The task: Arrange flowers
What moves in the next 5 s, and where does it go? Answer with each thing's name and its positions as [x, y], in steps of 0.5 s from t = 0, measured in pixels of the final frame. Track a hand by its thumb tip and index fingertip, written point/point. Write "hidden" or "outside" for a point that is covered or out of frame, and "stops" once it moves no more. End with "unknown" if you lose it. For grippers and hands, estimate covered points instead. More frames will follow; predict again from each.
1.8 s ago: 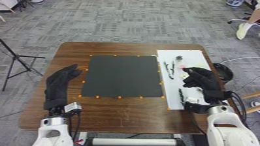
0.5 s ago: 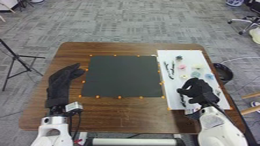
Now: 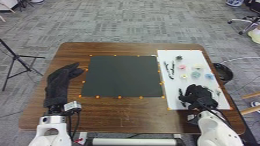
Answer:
narrow dark green sprig: [182, 98] [179, 97] [170, 94] [159, 91] [137, 82] [121, 78] [113, 80] [106, 83] [101, 85] [102, 86] [102, 88]
left hand: [84, 70]/[79, 63] [84, 70]/[79, 63] [79, 71]/[75, 63] [73, 71]/[69, 64] [59, 73]/[56, 67] [52, 74]/[50, 68] [54, 73]/[52, 66] [56, 71]/[54, 65] [55, 71]/[54, 65] [51, 72]/[49, 66] [48, 73]/[45, 67]
right hand: [179, 98]/[184, 97] [175, 99]/[180, 97] [170, 96]/[172, 94] [162, 92]/[161, 90] [140, 84]/[139, 82] [124, 80]/[122, 78] [116, 82]/[114, 80] [107, 85]/[105, 82] [102, 87]/[100, 84] stops

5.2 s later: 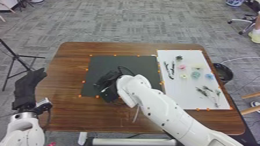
left hand: [47, 74]/[44, 68] [46, 76]/[44, 70] [47, 75]/[45, 69] [47, 75]/[45, 69] [47, 74]/[44, 68] [46, 72]/[43, 66] [44, 69]/[41, 63] [44, 69]/[41, 63] [44, 71]/[41, 64] stops
right hand: [99, 88]/[96, 84] [109, 89]/[104, 80] [107, 93]/[101, 86] [101, 95]/[95, 88] [88, 94]/[83, 88] [88, 91]/[85, 83] [90, 87]/[90, 77] [90, 83]/[91, 71] [87, 82]/[90, 70] [96, 87]/[100, 79] [100, 91]/[105, 84]

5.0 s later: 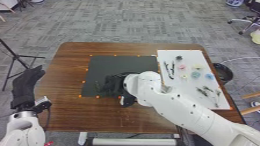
branching sprig with yellow-green buds: [209, 95] [209, 95] [209, 95] [209, 95] [209, 95] [209, 95] [209, 95] [209, 92] [190, 75] [156, 66] [141, 73]
right hand: [100, 91]/[105, 84] [95, 93]/[100, 86] [95, 85]/[100, 75] [138, 83]/[144, 71] [181, 82]/[188, 68] [209, 85]/[217, 78] [208, 90]/[215, 85] [207, 91]/[212, 88] [189, 73]/[193, 70] [157, 66]/[159, 62] [143, 73]/[143, 69]

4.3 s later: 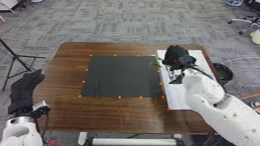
branching sprig with yellow-green buds: [162, 63] [147, 70] [132, 77] [118, 84] [118, 84] [118, 85] stops
left hand: [45, 76]/[41, 70] [45, 75]/[42, 69] [46, 74]/[43, 68] [47, 74]/[44, 68] [48, 74]/[45, 68] [48, 74]/[45, 68] [48, 74]/[45, 68] stops
right hand: [163, 62]/[166, 59] [149, 70]/[150, 66] [134, 78]/[134, 74] [120, 86]/[118, 81] [122, 88]/[120, 81] [124, 90]/[122, 81] [126, 92]/[124, 81] [123, 94]/[122, 87] [121, 96]/[119, 88] [123, 93]/[124, 84] [151, 61]/[157, 52]

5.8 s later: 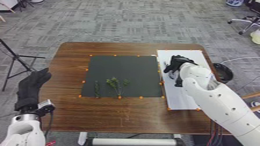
forked dark green sprig: [169, 70] [169, 70] [168, 73] [165, 74] [163, 75] [161, 76] [159, 77] [156, 78] stops
right hand: [164, 71]/[169, 66] [168, 73]/[169, 69] [166, 77]/[167, 72] [164, 75]/[164, 71] [161, 74]/[162, 70] [156, 76]/[160, 71] [153, 79]/[158, 73] [155, 82]/[155, 76] [155, 83]/[156, 79] [155, 80]/[159, 75] [156, 77]/[162, 71]

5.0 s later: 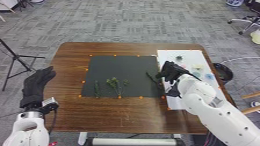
forked dark green sprig: [155, 79] [157, 81] [158, 82] [158, 82] [158, 82] [158, 82] [156, 80] [145, 72] [141, 70] [139, 82] [139, 83]
right hand: [156, 77]/[162, 71] [157, 81]/[159, 76] [157, 82]/[157, 77] [158, 76]/[160, 70] [158, 76]/[163, 70] [160, 81]/[163, 76] [160, 83]/[160, 80] [150, 75]/[149, 72] [144, 75]/[143, 72] [142, 88]/[142, 83] [142, 88]/[143, 84]

